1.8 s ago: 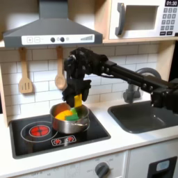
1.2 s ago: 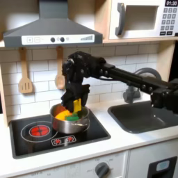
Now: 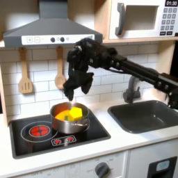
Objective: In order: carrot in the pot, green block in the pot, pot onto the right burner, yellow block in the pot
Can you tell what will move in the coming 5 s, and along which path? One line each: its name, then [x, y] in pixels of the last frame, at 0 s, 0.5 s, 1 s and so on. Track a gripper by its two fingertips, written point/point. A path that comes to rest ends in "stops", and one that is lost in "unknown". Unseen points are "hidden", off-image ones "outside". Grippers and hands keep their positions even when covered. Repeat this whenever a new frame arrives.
gripper: [70, 98]/[82, 91] [66, 83]/[79, 78] [62, 71]/[76, 67] [63, 63]/[77, 61] [67, 60]/[82, 58] [63, 53]/[76, 51] [64, 47]/[66, 46] [63, 45]/[63, 45] [62, 44]/[62, 44] [62, 44]/[62, 44] [72, 46]/[72, 46]

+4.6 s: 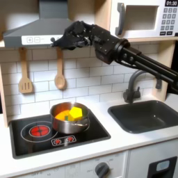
gripper: [63, 45]/[63, 45] [74, 47]/[74, 47] [88, 43]/[90, 43] [92, 36]/[105, 36] [100, 34]/[115, 33] [103, 26]/[119, 26] [117, 18]/[133, 18] [117, 21]/[134, 21] [112, 21]/[127, 21] [114, 19]/[130, 20] [118, 18]/[124, 19]

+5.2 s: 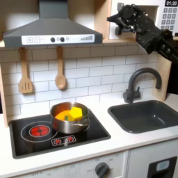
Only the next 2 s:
gripper: [119, 18]/[123, 18] [121, 19]/[124, 19] [123, 20]/[126, 20] [134, 15]/[134, 15] [126, 19]/[132, 19]

